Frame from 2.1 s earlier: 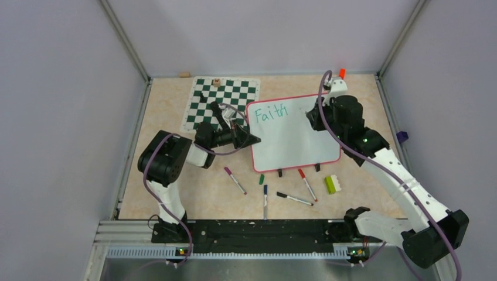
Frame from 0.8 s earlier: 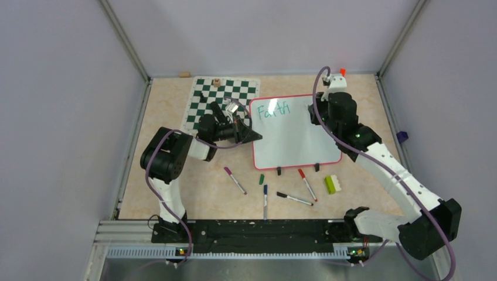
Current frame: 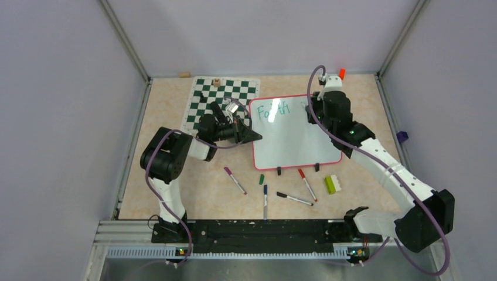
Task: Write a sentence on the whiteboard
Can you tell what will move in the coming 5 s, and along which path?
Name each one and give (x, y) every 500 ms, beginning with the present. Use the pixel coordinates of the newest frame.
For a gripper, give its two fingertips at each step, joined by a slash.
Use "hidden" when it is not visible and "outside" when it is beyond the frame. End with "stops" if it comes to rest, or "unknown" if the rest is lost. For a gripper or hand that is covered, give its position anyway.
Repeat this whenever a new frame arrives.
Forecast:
robot's right gripper: (308, 107)/(310, 107) (311, 106)/(312, 106) (309, 110)/(310, 109) (308, 111)/(310, 111) (308, 116)/(310, 116) (310, 115)/(311, 115) (314, 111)/(316, 111) (313, 112)/(315, 112) (313, 116)/(314, 116) (313, 111)/(314, 111) (316, 110)/(317, 110)

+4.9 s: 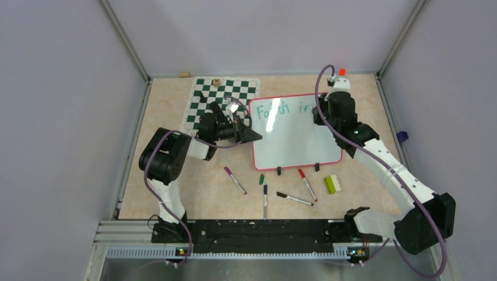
green marker: (318, 111) (321, 119) (325, 113) (318, 117) (311, 120) (305, 124) (296, 126) (280, 127) (276, 124) (272, 121) (270, 120)
robot's right gripper: (316, 110)/(317, 110) (318, 118)/(320, 118) (321, 111)/(323, 111) (320, 111)/(322, 111) (308, 120)/(309, 120) (301, 121)/(303, 121) (293, 123)/(295, 122) (277, 132)/(278, 132) (274, 128)/(276, 127) stops

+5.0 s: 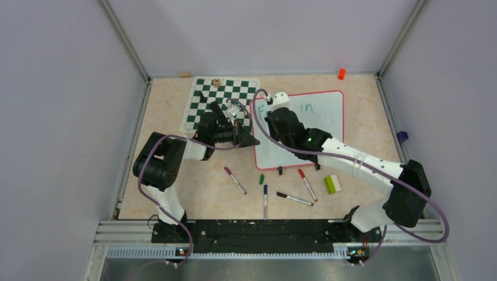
green marker: (270, 120) (271, 121) (270, 120) (270, 120) (271, 121) (272, 126) (274, 124) (281, 118) stops
robot's right gripper: (271, 126)/(273, 125) (272, 127)/(274, 127) (274, 127)/(276, 126) (274, 125)/(275, 125) (274, 126)/(276, 126) (274, 135)/(276, 135) (272, 133)/(274, 133) (283, 122)/(285, 121) (280, 125)/(282, 124) stops

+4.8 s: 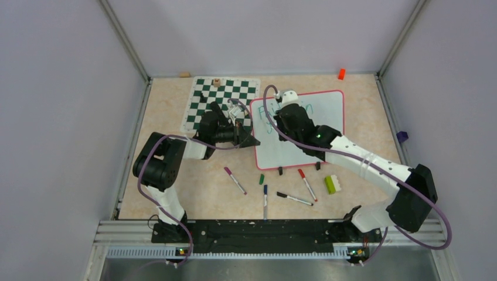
green marker: (279, 119) (280, 120) (279, 119) (280, 117) (290, 118) stops
robot's right gripper: (279, 127)/(281, 126) (282, 128)/(284, 127) (282, 125)/(284, 125) (278, 124)/(280, 124) (289, 124)/(290, 123) (289, 127)/(291, 127) (287, 127)/(289, 126) (285, 123)/(287, 123) (286, 127)/(288, 127) (290, 126)/(291, 125) (289, 123)/(291, 122)

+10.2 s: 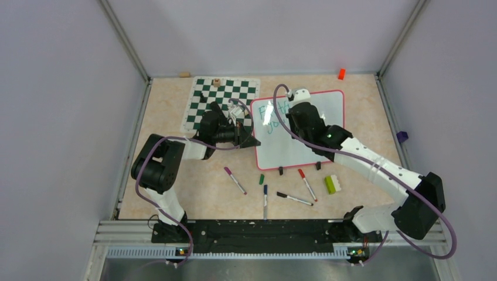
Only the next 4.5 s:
green marker: (290, 117) (291, 114) (295, 113) (300, 116) (312, 125) (312, 129) (305, 131) (304, 127) (300, 124) (302, 119)
robot's right gripper: (294, 124)/(296, 124) (296, 120)/(298, 120) (298, 119)/(300, 119) (302, 121)/(304, 120) (311, 127)/(312, 127) (308, 131)/(310, 130) (302, 137)/(304, 136) (301, 133)/(302, 132) (297, 130)/(299, 130) (302, 124)/(304, 123)

